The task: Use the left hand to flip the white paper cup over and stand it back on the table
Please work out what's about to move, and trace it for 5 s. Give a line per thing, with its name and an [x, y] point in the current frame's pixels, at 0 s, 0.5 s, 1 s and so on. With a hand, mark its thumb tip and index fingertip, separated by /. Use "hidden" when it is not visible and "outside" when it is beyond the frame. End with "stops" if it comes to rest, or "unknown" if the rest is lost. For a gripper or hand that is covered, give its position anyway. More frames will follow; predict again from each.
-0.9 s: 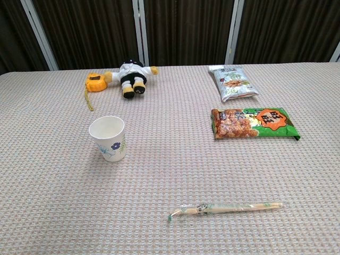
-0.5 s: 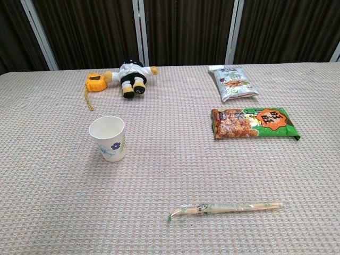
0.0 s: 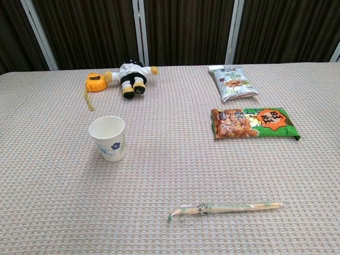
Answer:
white paper cup with flower print: [109, 139] [109, 139] [109, 139] [109, 139] [97, 141] [55, 146] [47, 148] [46, 149] [58, 145] [80, 142] [99, 148]
left robot hand: outside [57, 137]/[75, 95] [90, 141]/[105, 101] [103, 148]/[114, 115] [94, 149]/[101, 118] [43, 156]/[58, 116] [44, 158]/[62, 117] [53, 163]/[70, 130] [70, 158]/[79, 130] [94, 152]/[97, 127] [109, 155]/[109, 129]

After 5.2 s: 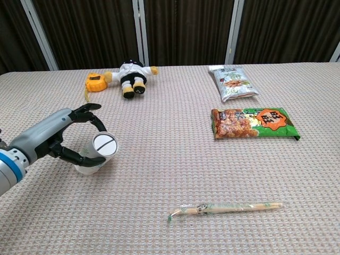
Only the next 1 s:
white paper cup with flower print: [97, 153] [84, 150] [84, 150]
left robot hand: [105, 159]/[105, 133] [73, 163]/[76, 108] [12, 148]/[18, 76]

